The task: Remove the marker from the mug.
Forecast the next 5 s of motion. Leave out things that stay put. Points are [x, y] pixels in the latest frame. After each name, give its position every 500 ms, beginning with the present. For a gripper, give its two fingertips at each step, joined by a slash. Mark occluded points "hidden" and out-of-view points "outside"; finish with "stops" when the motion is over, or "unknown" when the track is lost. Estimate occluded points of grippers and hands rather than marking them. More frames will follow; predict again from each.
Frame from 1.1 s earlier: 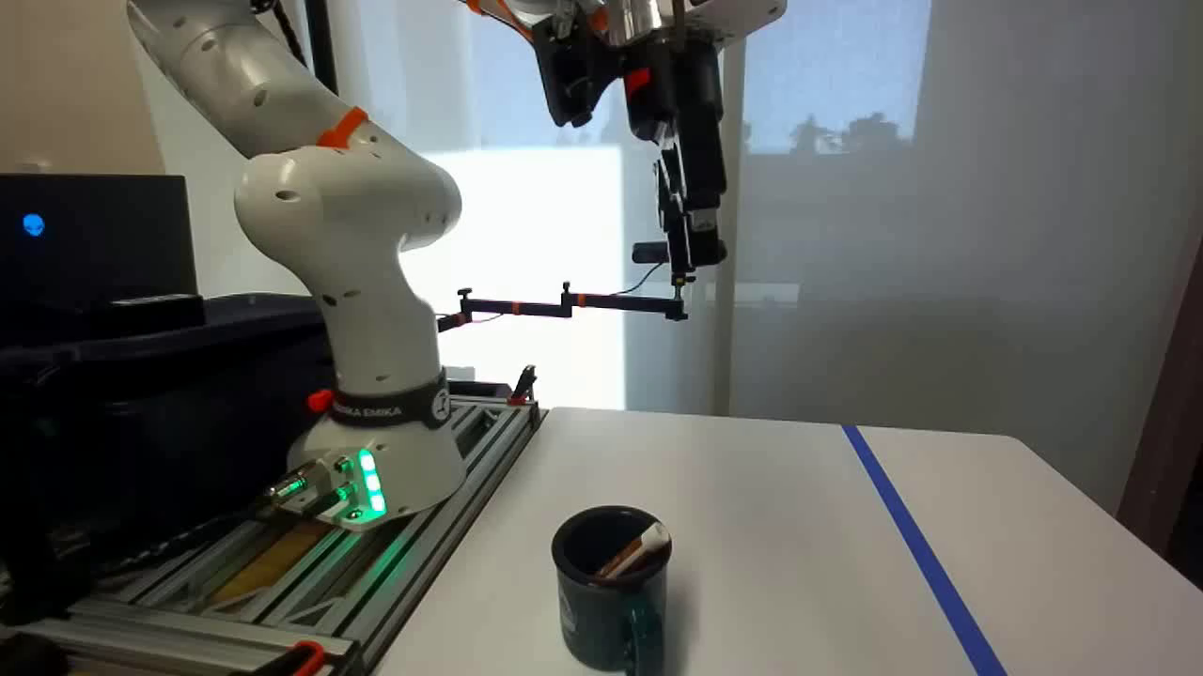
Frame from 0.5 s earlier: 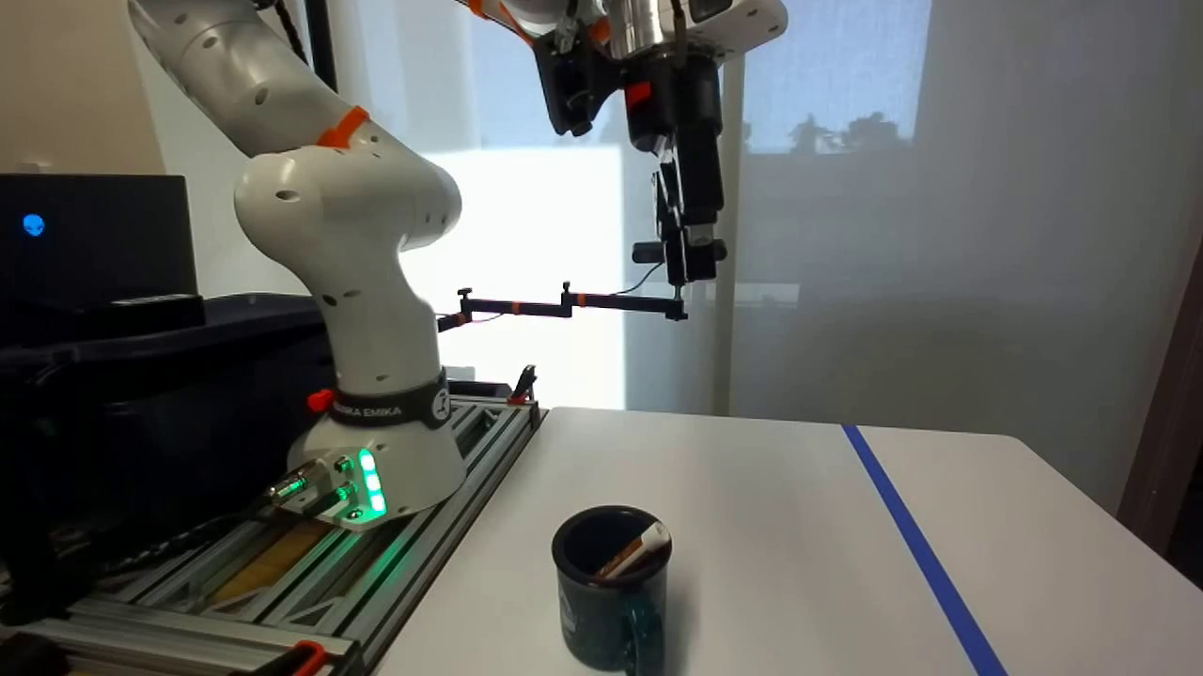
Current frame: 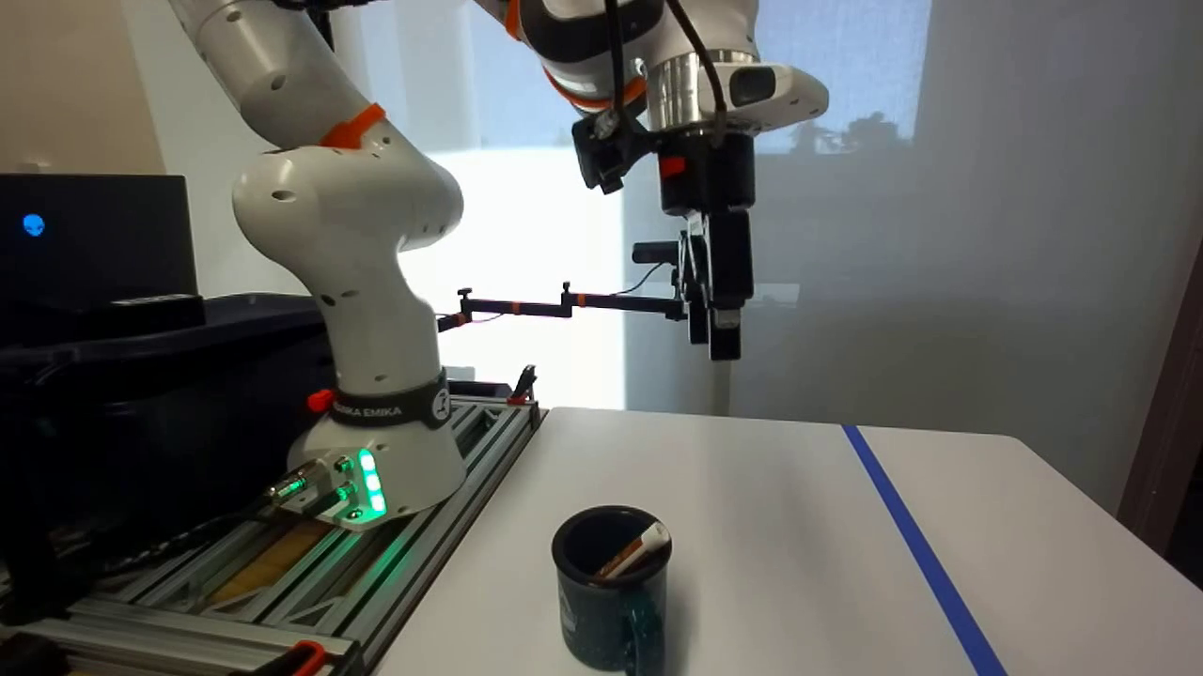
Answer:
gripper: [725, 360]/[702, 346] [723, 440]/[703, 409] [667, 495]/[655, 455] [639, 527]/[632, 479] [646, 548]/[638, 496] [674, 554]/[665, 506] [671, 556]/[665, 512] [677, 554]/[676, 530] [659, 549]/[659, 522] stops

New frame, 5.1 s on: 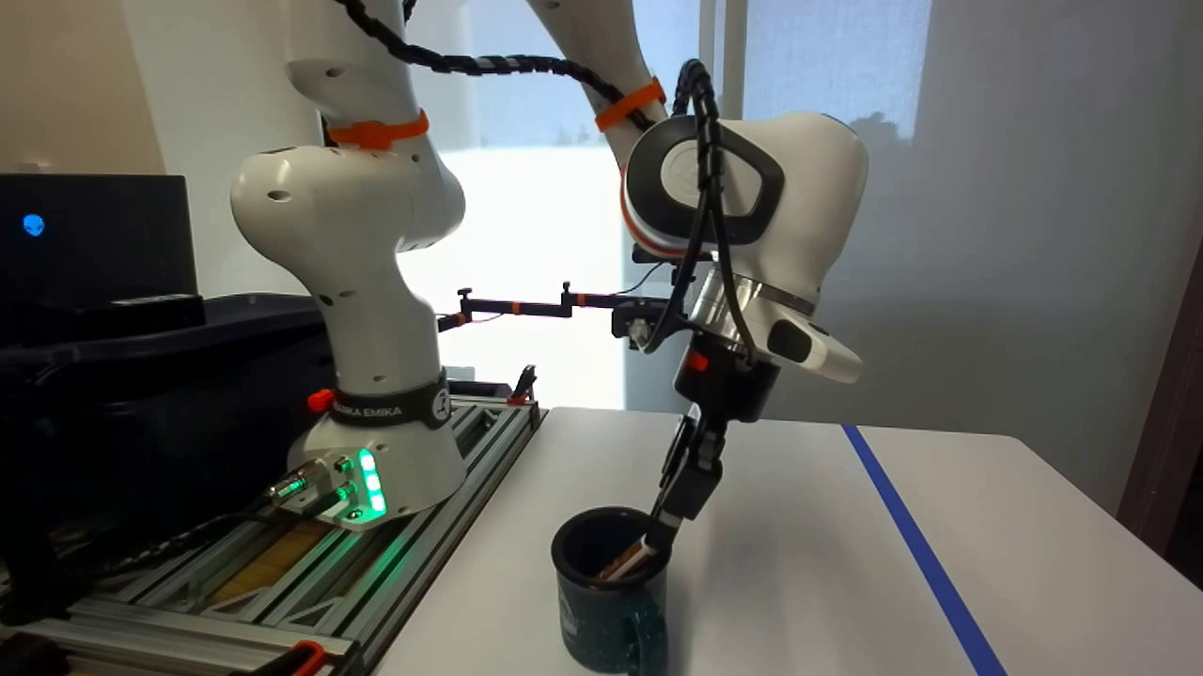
orange and white marker: [617, 571] [621, 545] [626, 520] [678, 547] [731, 574] [769, 600] [756, 616] [772, 600] [779, 616] [787, 634] [801, 656]
gripper: [656, 548]/[656, 536] [656, 542]/[655, 531] [669, 486]/[668, 478] [753, 427]/[747, 422] [832, 462]/[815, 459] [817, 556]/[797, 546] [804, 577]/[785, 564] [826, 571]/[810, 557] [839, 577]/[812, 549] [846, 542]/[796, 491] [793, 483]/[778, 448]

